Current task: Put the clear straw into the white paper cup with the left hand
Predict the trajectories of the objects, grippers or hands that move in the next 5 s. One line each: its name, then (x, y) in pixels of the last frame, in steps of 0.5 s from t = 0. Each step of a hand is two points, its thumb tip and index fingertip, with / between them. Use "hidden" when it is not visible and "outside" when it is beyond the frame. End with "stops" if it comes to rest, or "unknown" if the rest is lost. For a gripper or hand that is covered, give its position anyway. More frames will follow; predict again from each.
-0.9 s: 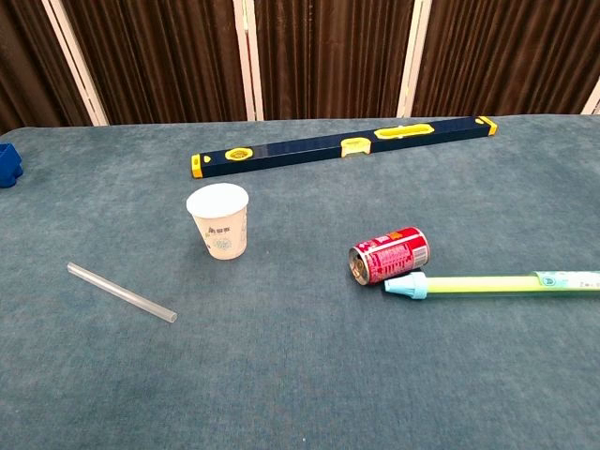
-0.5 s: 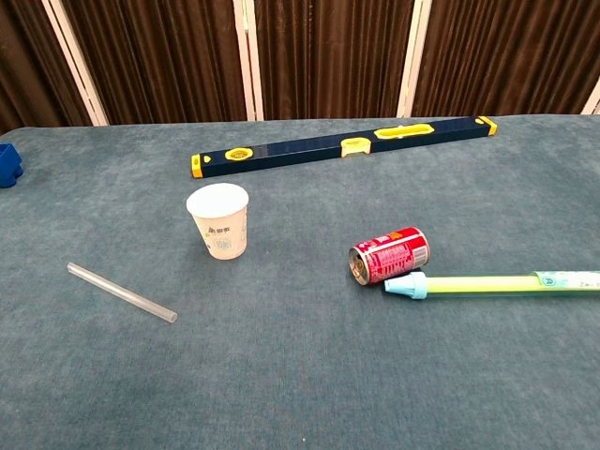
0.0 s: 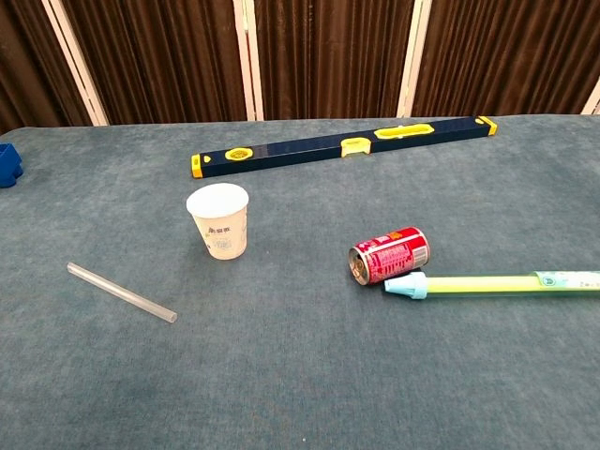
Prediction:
left robot hand: outside outside (6, 265)/(79, 166) (81, 276)/(102, 239) (98, 295)/(116, 269) (114, 300)/(136, 284) (122, 300)/(141, 288) (121, 298)/(141, 284) (119, 302)/(140, 286) (126, 307)/(141, 293) (127, 308)/(131, 301)

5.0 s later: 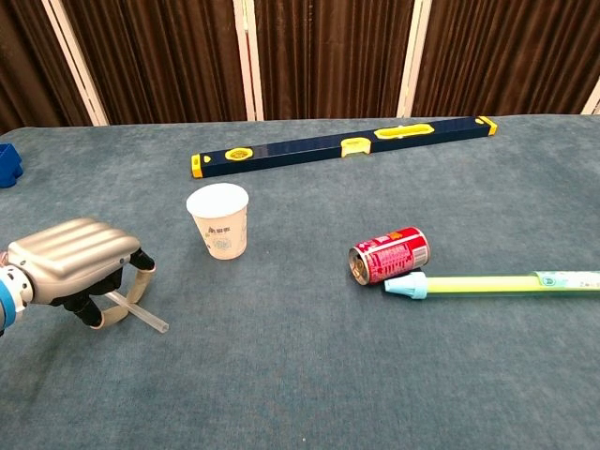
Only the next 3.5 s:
clear plastic straw: (116, 298) (141, 233) (180, 160) (222, 127) (234, 136) (247, 186) (244, 199) (244, 199)
left robot hand: (127, 308)/(131, 301) (155, 238)/(158, 228) (192, 160)/(191, 148) (229, 122)/(224, 111) (239, 130)/(234, 119) (232, 156)/(231, 142) (207, 142)/(208, 124) (109, 202)/(142, 101)

